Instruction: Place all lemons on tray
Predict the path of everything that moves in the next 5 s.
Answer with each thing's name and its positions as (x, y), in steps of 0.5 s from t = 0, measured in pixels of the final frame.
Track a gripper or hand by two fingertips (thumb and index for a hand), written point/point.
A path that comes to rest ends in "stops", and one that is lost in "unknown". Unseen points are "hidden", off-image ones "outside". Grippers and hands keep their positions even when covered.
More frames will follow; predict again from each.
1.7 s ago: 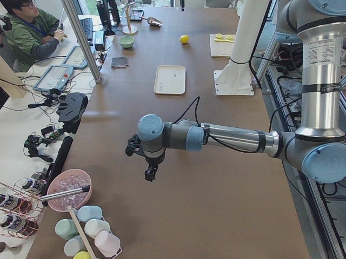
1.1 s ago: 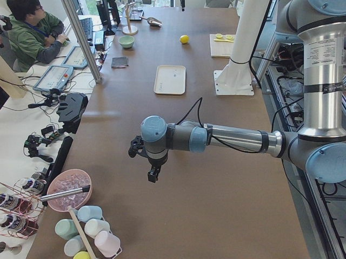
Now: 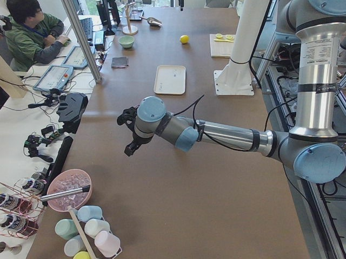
robot's left gripper: (131, 152)/(145, 139) (140, 145)/(152, 132) (159, 141)/(167, 127) (172, 146)/(178, 133) (176, 146)/(181, 133) (172, 147)/(177, 134) (173, 142)/(176, 134) (167, 120)/(170, 113) (169, 96)/(171, 89) (175, 82)/(176, 75) (172, 82)/(173, 75)
robot's right gripper: (182, 13)/(180, 8) (181, 16)/(180, 12) (180, 21)/(180, 18) stops

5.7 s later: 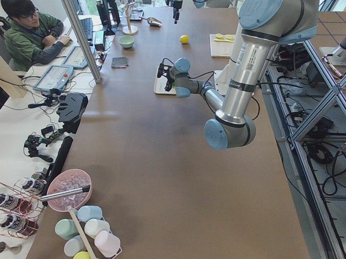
yellow lemon: (184, 39) (184, 39) (184, 39) (184, 39) (181, 41) (177, 42) (174, 51) (168, 64) (165, 70) stops
robot's right gripper: (176, 27)/(175, 22) (183, 35)/(179, 29) (187, 39)/(183, 33) (188, 42)/(183, 37) (186, 44)/(183, 40) (180, 46)/(177, 42) (173, 57)/(174, 52) (167, 69)/(170, 65) (167, 62)/(169, 56) (166, 40)/(166, 33) (165, 17)/(163, 11)

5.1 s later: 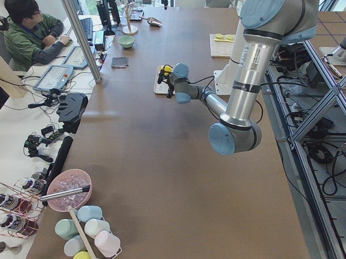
hand on the left: (54, 37)/(55, 40) (54, 37)/(55, 40) (54, 37)/(55, 40) (54, 37)/(55, 40) (54, 37)/(55, 40) (54, 37)/(55, 40) (52, 36)/(53, 39) (50, 33)/(49, 35) (47, 30)/(45, 31) (47, 37)/(44, 41) (48, 41)/(44, 47)
robot's left gripper: (168, 96)/(171, 85) (156, 103)/(162, 92) (134, 126)/(144, 114) (127, 160)/(138, 144) (136, 188)/(145, 171) (150, 192)/(159, 175) (153, 192)/(162, 175) (158, 190)/(166, 172) (161, 189)/(168, 171) stops
robot's right gripper: (166, 13)/(163, 7) (175, 7)/(172, 2) (179, 7)/(177, 2) (179, 7)/(177, 2) (179, 7)/(177, 2) (179, 7)/(178, 2) (180, 7)/(178, 2) (180, 7)/(178, 3) (181, 8)/(179, 3) (183, 9)/(181, 5) (183, 9)/(181, 6)

